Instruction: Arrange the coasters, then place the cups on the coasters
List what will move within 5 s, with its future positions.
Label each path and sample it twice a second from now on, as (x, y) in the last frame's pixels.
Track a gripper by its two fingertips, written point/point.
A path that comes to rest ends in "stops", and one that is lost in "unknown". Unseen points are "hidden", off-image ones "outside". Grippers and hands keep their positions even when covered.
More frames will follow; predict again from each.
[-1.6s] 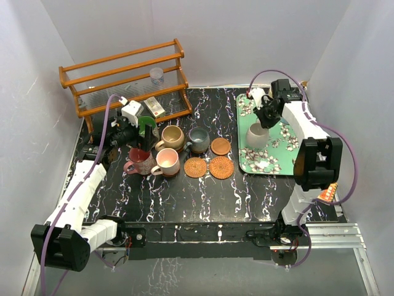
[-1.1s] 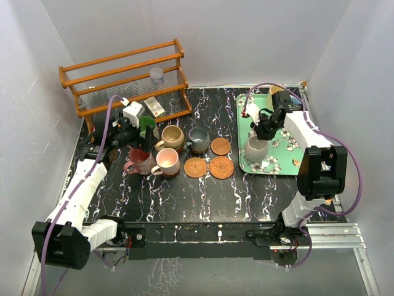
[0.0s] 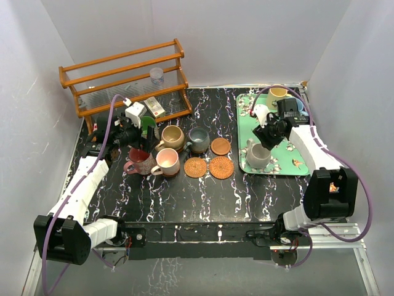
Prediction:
light grey mug: (258, 155) (257, 155) (257, 155) (255, 152) (253, 150) (252, 150) (253, 150) (244, 147) (220, 149) (198, 159) (197, 161)
robot's left gripper: (142, 131)/(160, 140) (144, 131)/(161, 140) (144, 132)/(161, 141) (144, 132)/(161, 141) (143, 132)/(160, 141) (143, 132)/(160, 141) (143, 131)/(160, 140) (143, 131)/(160, 141) (140, 124)/(158, 133) (137, 124)/(156, 132) (136, 122)/(155, 130)
robot's right gripper: (264, 145)/(271, 137) (266, 151)/(276, 147) (269, 152)/(271, 151) (262, 143)/(264, 142) (255, 140)/(257, 136) (256, 141)/(262, 133) (261, 143)/(264, 140) (259, 143)/(261, 142) (229, 141)/(230, 139) (206, 150)/(208, 149) (205, 153)/(207, 151)

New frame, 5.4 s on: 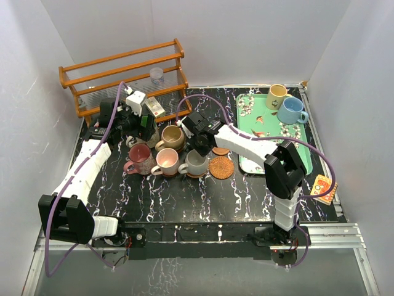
blue mug: (292, 111) (292, 111) (292, 111) (292, 111) (292, 111) (292, 111) (290, 113) (282, 125) (274, 137) (268, 143) (267, 143)
robot's left gripper: (136, 122)/(155, 130) (136, 121)/(155, 130) (136, 121)/(155, 130) (135, 121)/(155, 130) (128, 116)/(149, 126) (130, 122)/(150, 133) (137, 127)/(155, 140) (136, 128)/(154, 142) (139, 129)/(156, 143) (142, 130)/(158, 143) (143, 131)/(159, 144)
robot's right gripper: (203, 153)/(205, 152) (203, 154)/(205, 152) (200, 154)/(204, 149) (203, 134)/(210, 127) (256, 115)/(270, 109) (276, 107)/(291, 104) (276, 108)/(289, 104) (281, 115)/(285, 114) (272, 134)/(274, 134) (253, 138)/(261, 137) (259, 129)/(270, 120)

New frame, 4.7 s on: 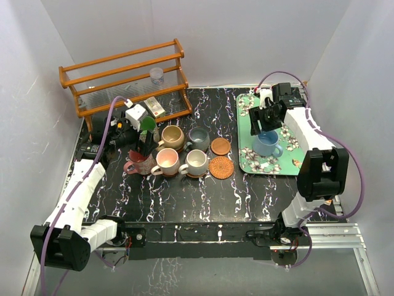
blue mug: (267, 143) (267, 143) (265, 143) (263, 144) (261, 144) (265, 149) (266, 150) (266, 150) (264, 149) (244, 144) (230, 140)
robot's right gripper: (252, 134)/(265, 130) (265, 128)/(274, 117) (267, 132)/(272, 121) (261, 138)/(264, 130) (266, 135)/(267, 133) (274, 144)/(278, 142) (272, 142)/(278, 139) (271, 142)/(276, 138) (271, 141)/(272, 139) (255, 137)/(257, 135) (237, 131)/(239, 129)

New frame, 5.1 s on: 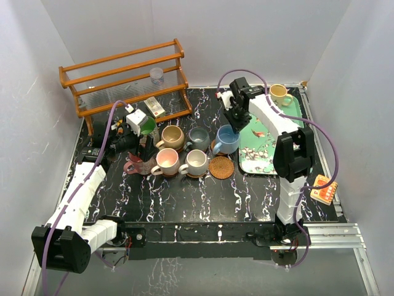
robot's right gripper: (235, 133)/(237, 131) (232, 135)/(234, 133) (230, 135)/(232, 134) (230, 135)/(232, 134) (229, 135)/(231, 134) (228, 136)/(231, 134) (227, 133)/(234, 129) (252, 103)/(266, 98) (286, 94)/(309, 91) (287, 99)/(309, 94) (281, 103)/(299, 95)

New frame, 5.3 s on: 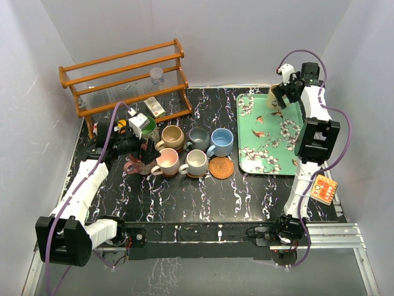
yellow mug: (278, 97) (278, 99) (278, 100) (278, 101) (277, 113) (275, 135) (274, 143) stops
robot's right gripper: (280, 105)/(296, 94) (276, 106)/(290, 92) (275, 110)/(287, 98) (279, 109)/(285, 106) (281, 118)/(283, 117) (277, 143)/(281, 142) (272, 149)/(279, 148) (265, 141)/(273, 138) (275, 133)/(285, 126) (277, 135)/(282, 131) (278, 137)/(279, 136)

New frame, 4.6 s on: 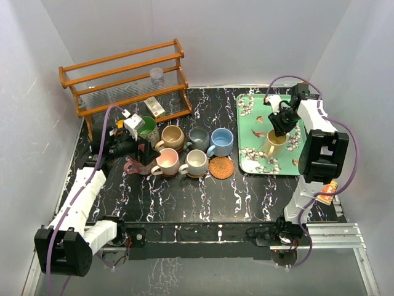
yellow mug: (274, 144) (271, 143) (257, 143) (233, 153) (226, 156) (223, 160) stops
robot's right gripper: (277, 136)/(280, 133) (277, 138)/(278, 136) (262, 135)/(264, 134) (242, 146)/(244, 145) (235, 149)/(236, 148) (232, 153)/(234, 152) (233, 154)/(235, 153) (232, 155)/(234, 154) (231, 155)/(233, 154) (228, 155)/(235, 152) (223, 150)/(241, 140)

